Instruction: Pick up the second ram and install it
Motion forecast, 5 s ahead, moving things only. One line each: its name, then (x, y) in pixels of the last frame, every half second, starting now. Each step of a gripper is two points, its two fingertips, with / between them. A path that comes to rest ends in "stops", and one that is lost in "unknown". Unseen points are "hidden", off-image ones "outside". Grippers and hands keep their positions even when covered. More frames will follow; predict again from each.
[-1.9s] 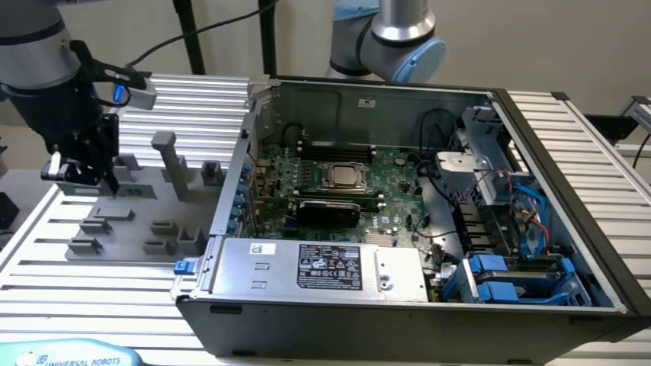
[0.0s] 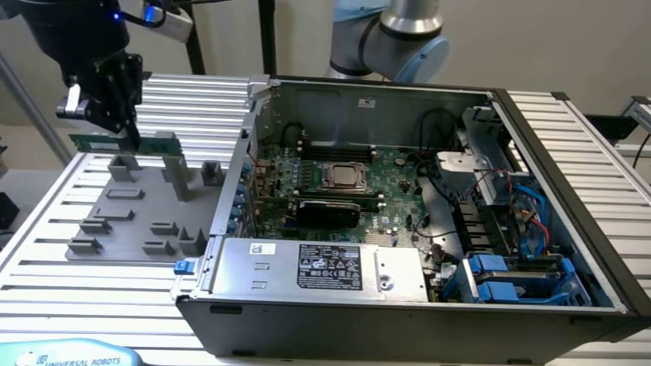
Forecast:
green RAM stick: (126, 145) (138, 132) (152, 121) (169, 115) (189, 114) (209, 115) (229, 115) (249, 116) (268, 116) (283, 117) (299, 118)
gripper: (131, 147)/(130, 149) (143, 133)/(142, 135) (157, 121)/(156, 123) (174, 116)/(173, 118) (194, 115)/(193, 117) (214, 116)/(213, 117) (234, 116)/(233, 118) (254, 116)/(253, 118) (274, 117)/(273, 119) (293, 119)/(293, 121) (311, 121)/(310, 123)

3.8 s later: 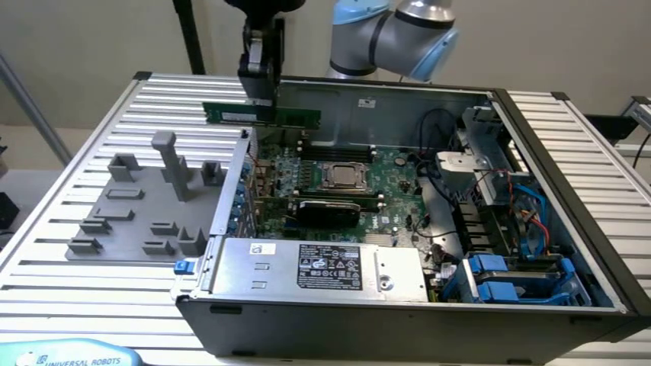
green RAM stick: (261, 116) (277, 117) (292, 118) (308, 118) (321, 118) (327, 116) (333, 114) (338, 115) (343, 117) (345, 120) (346, 124)
gripper: (266, 117)/(265, 119) (286, 118)/(285, 120) (305, 121)/(304, 122) (317, 121)/(317, 123) (324, 120)/(324, 122) (329, 118)/(329, 119) (334, 115)/(334, 117) (341, 115)/(341, 116) (346, 117)/(346, 119) (348, 121)/(348, 122) (348, 124)/(348, 126)

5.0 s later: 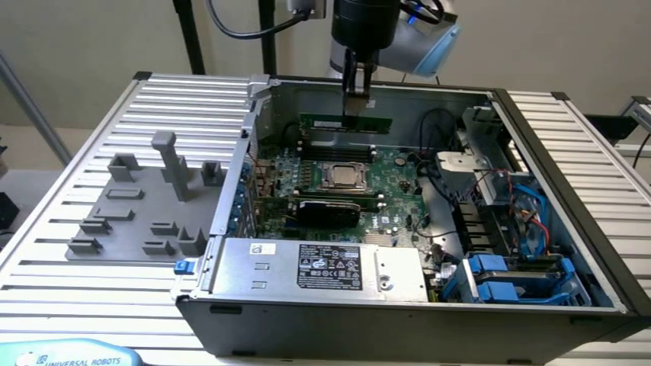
green RAM stick: (346, 124) (346, 125) (346, 125) (346, 125) (345, 127) (344, 132) (344, 136) (343, 141) (343, 147) (342, 153) (342, 159)
gripper: (348, 124)/(348, 126) (348, 126)/(348, 127) (348, 126)/(348, 127) (348, 126)/(348, 127) (348, 127)/(348, 129) (348, 132)/(348, 133) (347, 137)/(347, 138) (346, 142)/(346, 144) (346, 148)/(346, 149) (345, 153)/(345, 155) (346, 160)/(346, 162)

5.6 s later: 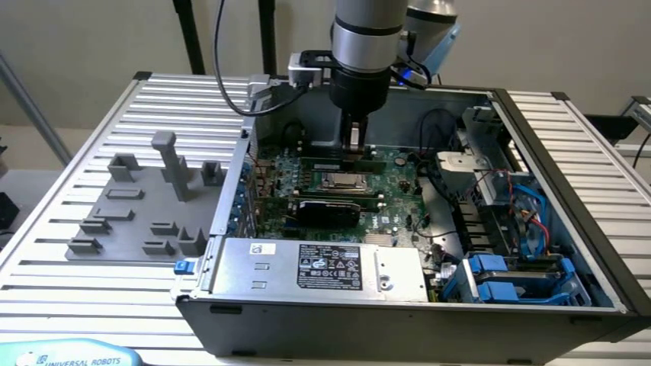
green RAM stick: (342, 166) (342, 170) (342, 174) (341, 177) (341, 181) (341, 184) stops
gripper: (346, 167)/(346, 169) (346, 171)/(346, 173) (345, 175)/(345, 177) (345, 179)/(345, 181) (344, 182)/(344, 184) (343, 185)/(343, 186) stops

